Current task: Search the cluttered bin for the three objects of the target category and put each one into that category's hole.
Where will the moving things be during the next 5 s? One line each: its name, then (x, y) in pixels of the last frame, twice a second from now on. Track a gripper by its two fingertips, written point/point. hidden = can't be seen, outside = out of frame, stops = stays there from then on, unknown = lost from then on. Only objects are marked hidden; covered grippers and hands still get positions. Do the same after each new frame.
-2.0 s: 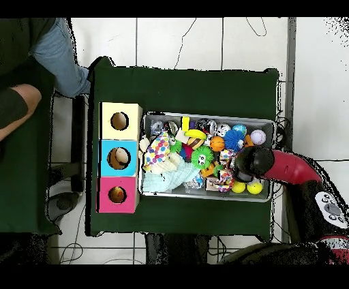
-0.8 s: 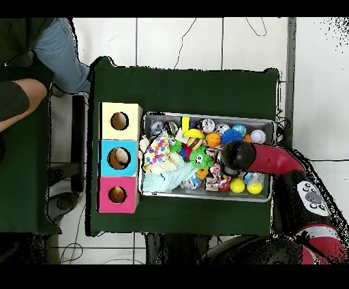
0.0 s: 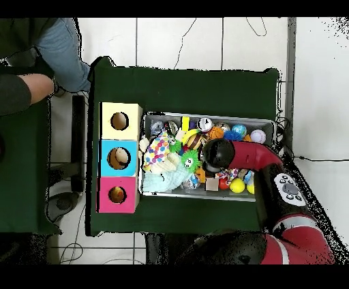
green spiky ball: (191, 161) (188, 162) (186, 162) (185, 163) (183, 163) (181, 164) (183, 163) (186, 163) stops
crumpled polka-dot wrapper: (226, 171) (227, 170) (226, 170) (224, 169) (222, 169) (220, 169) (220, 169) hidden hidden hidden (220, 165)
orange toy ladder: (202, 172) (200, 172) (200, 170) (200, 167) (201, 165) hidden hidden hidden hidden hidden (199, 157)
gripper: (211, 157)/(211, 157) (204, 157)/(204, 157) (202, 156)/(202, 156) (198, 153)/(198, 153) (193, 149)/(193, 149) (188, 150)/(188, 150) (193, 150)/(193, 150) (197, 154)/(197, 154) (197, 154)/(197, 154) (201, 159)/(201, 159) (217, 168)/(217, 168)

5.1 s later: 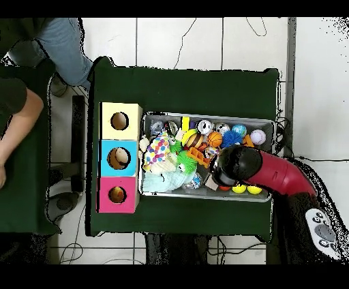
crumpled polka-dot wrapper: (220, 165) (221, 165) (221, 164) (222, 164) (225, 165) (231, 170) (238, 178) stops
gripper: (224, 170)/(224, 170) (230, 170)/(230, 170) (234, 170)/(234, 170) (237, 168)/(237, 168) (243, 162)/(243, 162) (248, 155)/(248, 155) (244, 153)/(244, 153) (241, 151)/(241, 151) (238, 149)/(238, 149) (233, 149)/(233, 149) (224, 152)/(224, 152)

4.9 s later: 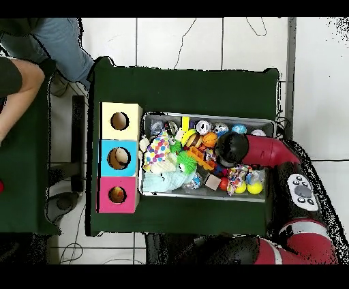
gripper: (228, 151)/(228, 151) (215, 153)/(215, 153) (212, 153)/(212, 153) (211, 153)/(211, 153) (205, 151)/(205, 151) (200, 150)/(200, 150) (199, 151)/(199, 151) (212, 153)/(212, 153) (253, 175)/(253, 175) (259, 196)/(259, 196) (244, 193)/(248, 195)

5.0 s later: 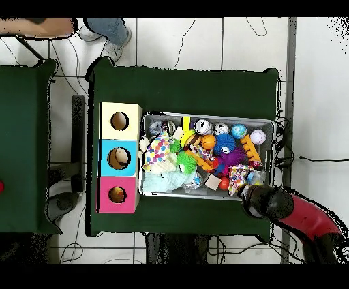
crumpled polka-dot wrapper: (239, 178) (236, 178) (236, 178) (236, 178) (230, 177) (224, 176) (223, 176) (223, 176) (222, 175) (219, 173) (215, 170)
gripper: (244, 193)/(248, 195) (233, 188)/(242, 192) (232, 187)/(241, 191) (238, 188)/(238, 188) (237, 182)/(237, 182) (232, 180)/(232, 180) (232, 178)/(232, 178) (232, 176)/(232, 176) (231, 175)/(231, 175) (224, 166)/(224, 166) (212, 155)/(212, 155)

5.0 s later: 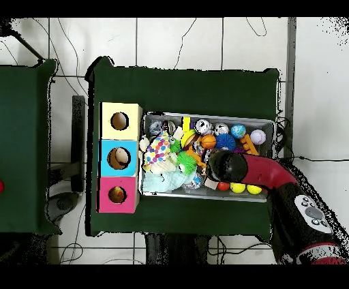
gripper: (212, 155)/(212, 155) (208, 153)/(208, 153) (228, 153)/(228, 153) (251, 160)/(260, 165) (251, 171)/(260, 175) (251, 167)/(260, 172) (248, 164)/(257, 168) (245, 163)/(255, 167) (245, 163)/(254, 167) (247, 164)/(247, 164) (246, 163)/(246, 163)

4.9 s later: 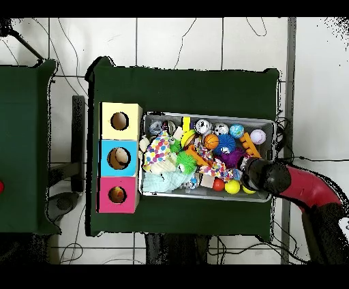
gripper: (246, 163)/(246, 163) (241, 162)/(241, 162) (236, 163)/(246, 166) (235, 167)/(245, 171) (231, 171)/(240, 175) (229, 171)/(238, 175) (237, 165)/(246, 169) (240, 164)/(249, 168) (238, 164)/(247, 167) (238, 164)/(247, 167) (240, 166)/(240, 166)

